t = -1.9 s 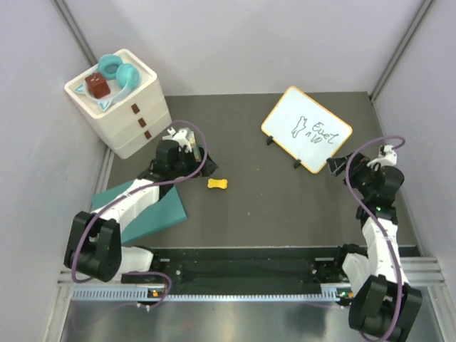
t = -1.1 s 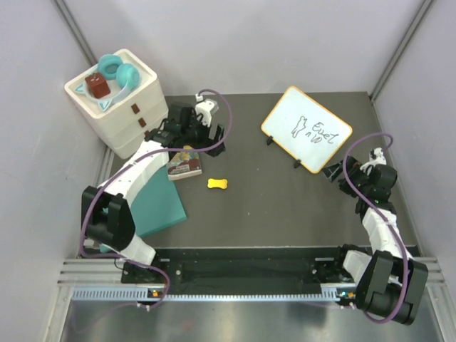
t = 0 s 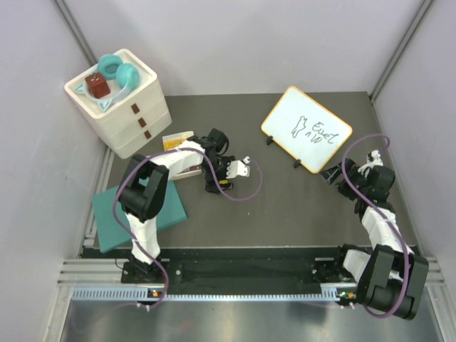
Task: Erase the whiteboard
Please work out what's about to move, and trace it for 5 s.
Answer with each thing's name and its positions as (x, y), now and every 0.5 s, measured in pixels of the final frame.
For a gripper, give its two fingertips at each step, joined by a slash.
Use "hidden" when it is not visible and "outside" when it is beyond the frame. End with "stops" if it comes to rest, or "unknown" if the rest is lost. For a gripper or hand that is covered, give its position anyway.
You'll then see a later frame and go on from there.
yellow bone-shaped eraser: (219, 183) (221, 180) (240, 159) (252, 152) (261, 134) (269, 131) (278, 122) (287, 124) stops
robot's left gripper: (221, 177)/(219, 194) (219, 182)/(218, 188) (235, 161)/(236, 167) (250, 151)/(255, 155) (261, 132)/(266, 134) (270, 130)/(275, 132) (277, 121)/(282, 123) (286, 123)/(291, 124) stops
robot's right gripper: (321, 172)/(336, 183) (321, 173)/(336, 184) (323, 172)/(337, 182) (321, 168)/(335, 177) (319, 170)/(329, 177) (316, 168)/(321, 175) (316, 167)/(319, 172) (315, 167)/(317, 170) (314, 170)/(314, 171) (313, 171)/(314, 171) (312, 173)/(312, 174)

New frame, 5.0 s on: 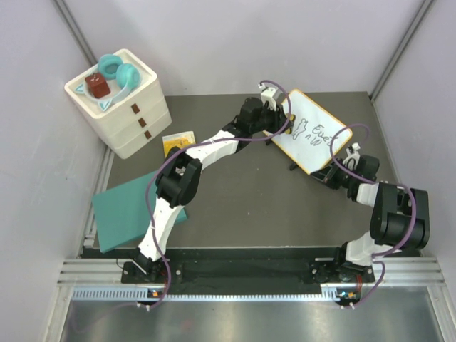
yellow bone-shaped eraser: (289, 124) (291, 124) (289, 135) (290, 134) (297, 127) (304, 128) (295, 126) (310, 136) (297, 135) (309, 136) (320, 142)
robot's left gripper: (287, 122)/(293, 124) (289, 122)/(294, 124) (289, 135)/(294, 137) (288, 133)/(293, 134) (297, 124)/(303, 126) (302, 127)/(308, 129) (290, 125)/(295, 127) (307, 135)/(311, 140) (294, 135)/(298, 139) (301, 133)/(305, 137) (320, 141)/(324, 147)

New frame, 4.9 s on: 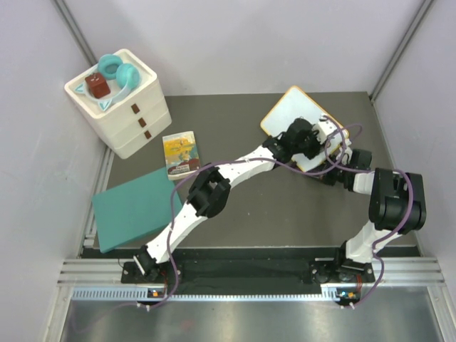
yellow bone-shaped eraser: (322, 146) (314, 129) (312, 125) (314, 131) (299, 124) (316, 133) (306, 124) (290, 111) (297, 115) (304, 117) (308, 118)
robot's left gripper: (319, 143)/(323, 149) (314, 126)/(319, 130) (304, 118)/(309, 122) (323, 135)/(327, 140) (293, 121)/(298, 124) (319, 132)/(324, 136) (299, 116)/(304, 119) (289, 109)/(295, 111) (298, 115)/(304, 118) (303, 115)/(308, 119) (304, 111)/(309, 115)

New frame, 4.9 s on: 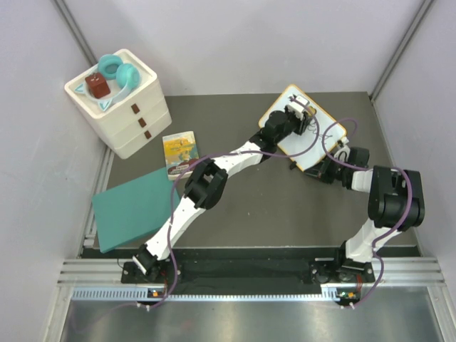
yellow bone-shaped eraser: (309, 118) (303, 118) (297, 119) (291, 121) (293, 117) (296, 112) (298, 110) (295, 110) (286, 101) (306, 112) (329, 132)
robot's left gripper: (305, 113)/(310, 116) (295, 105)/(300, 108) (298, 113)/(303, 117) (290, 122)/(294, 126) (294, 122)/(298, 126) (298, 110)/(303, 114) (297, 103)/(302, 106) (297, 110)/(303, 114) (285, 98)/(290, 100) (308, 110)/(313, 113) (331, 130)/(335, 134)

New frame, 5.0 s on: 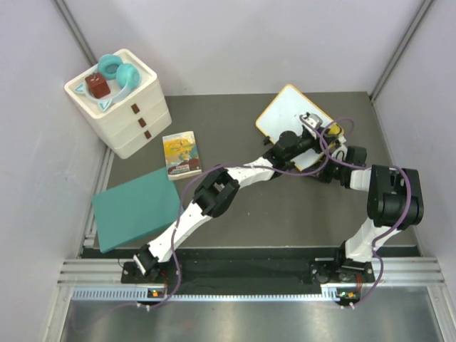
yellow bone-shaped eraser: (331, 133) (296, 116) (310, 122) (311, 122) (300, 117) (312, 131) (306, 130) (301, 129) (318, 141) (304, 114) (299, 108)
robot's left gripper: (331, 130)/(335, 135) (297, 116)/(302, 119) (320, 125)/(324, 130) (312, 120)/(317, 124) (297, 114)/(301, 119) (325, 136)/(326, 143) (303, 124)/(306, 130) (301, 125)/(304, 131) (319, 139)/(321, 145) (304, 110)/(309, 114) (315, 114)/(320, 118)

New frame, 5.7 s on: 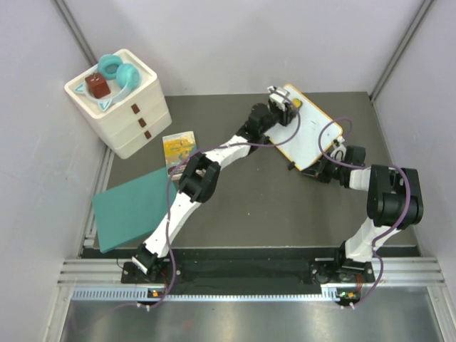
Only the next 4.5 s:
yellow bone-shaped eraser: (294, 108) (310, 115) (315, 119) (310, 117) (298, 119) (284, 119) (276, 121) (275, 121) (277, 121) (283, 111)
robot's left gripper: (293, 106)/(298, 109) (321, 120)/(326, 125) (324, 122)/(329, 127) (307, 113)/(313, 117) (297, 116)/(302, 120) (275, 115)/(280, 118) (271, 119)/(277, 122) (273, 118)/(279, 121) (275, 118)/(281, 122) (282, 106)/(287, 109)
robot's right gripper: (302, 173)/(302, 173) (301, 173)/(301, 173) (296, 181)/(296, 181) (296, 182)/(296, 182) (296, 182)/(296, 182) (297, 184)/(297, 184) (301, 177)/(307, 179) (306, 179)/(318, 186) (309, 172)/(314, 176) (309, 164)/(313, 168)

